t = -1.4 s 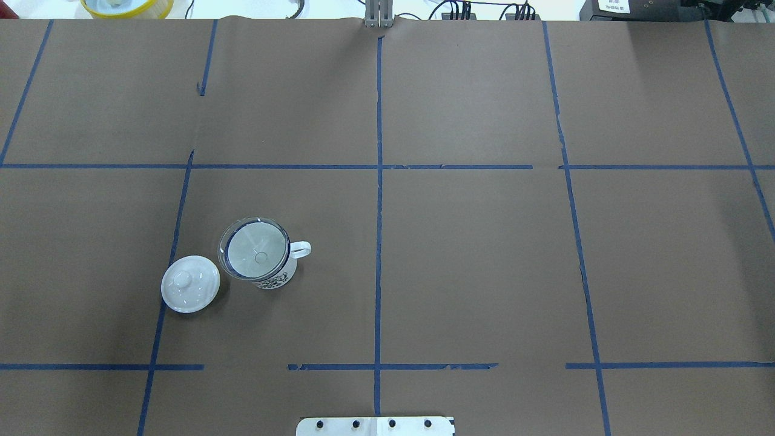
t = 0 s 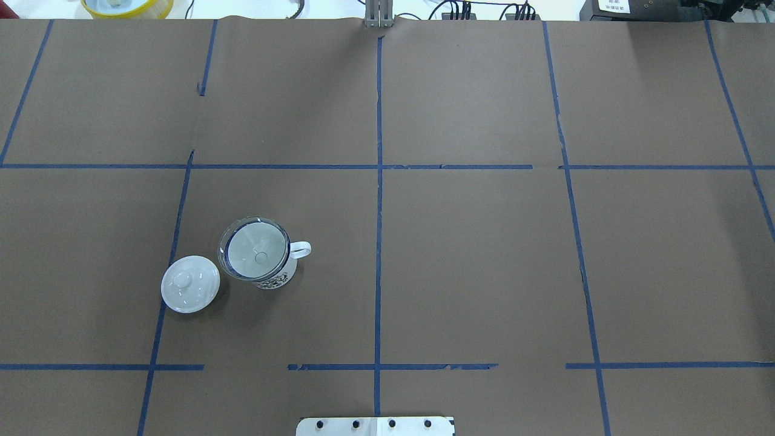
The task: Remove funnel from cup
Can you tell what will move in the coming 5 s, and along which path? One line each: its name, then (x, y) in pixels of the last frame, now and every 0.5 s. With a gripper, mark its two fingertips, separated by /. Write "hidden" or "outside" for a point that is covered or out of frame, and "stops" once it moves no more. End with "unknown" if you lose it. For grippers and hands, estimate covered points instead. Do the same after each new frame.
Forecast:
clear glass funnel: (254, 251) (254, 251) (254, 251) (254, 251) (254, 251) (255, 251) (247, 235) (226, 196) (233, 153) (250, 109) (248, 107)
robot's left gripper: outside (20, 58)/(66, 68) (164, 153)/(212, 150) (236, 220)/(286, 214) (258, 247)/(307, 240) (279, 249)/(298, 246) (285, 246)/(287, 246) (256, 186)/(259, 186) (265, 91)/(266, 89) (257, 72)/(257, 70) (246, 81)/(247, 79)

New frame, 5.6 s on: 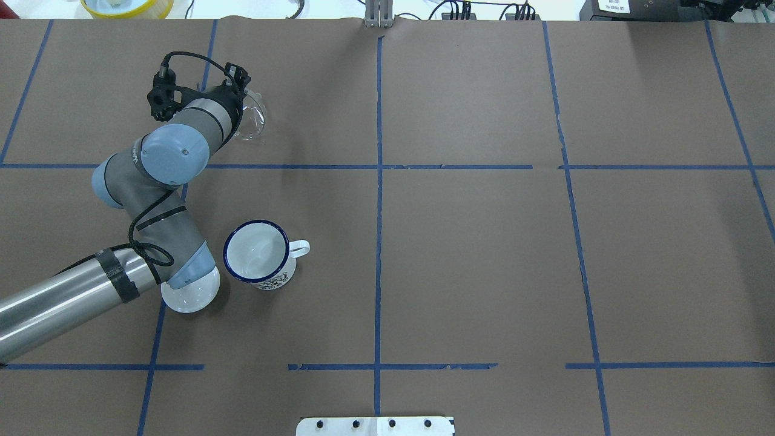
white round lid: (190, 283) (190, 283) (190, 283) (190, 283) (190, 283) (190, 283) (190, 283) (190, 283) (191, 283) (195, 266) (200, 247)
robot's left gripper: (243, 90)/(246, 79) (234, 103)/(253, 68) (162, 128)/(206, 110) (84, 182)/(136, 179) (126, 258)/(175, 262) (152, 270)/(198, 272) (163, 273)/(203, 275) (170, 277)/(201, 278) (175, 277)/(197, 279) (157, 270)/(176, 270) (143, 248)/(163, 247)

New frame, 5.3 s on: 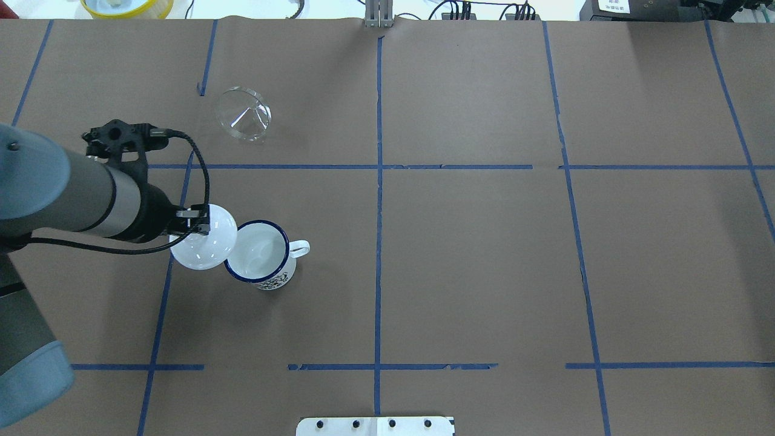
white round lid: (202, 236) (250, 242) (256, 252) stops
robot's left gripper: (182, 231)/(203, 230) (235, 235)/(255, 233) (241, 245)/(260, 242) (241, 245)/(260, 243) (239, 246)/(259, 244) (217, 239)/(268, 236) (124, 169)/(177, 178) outside outside outside outside

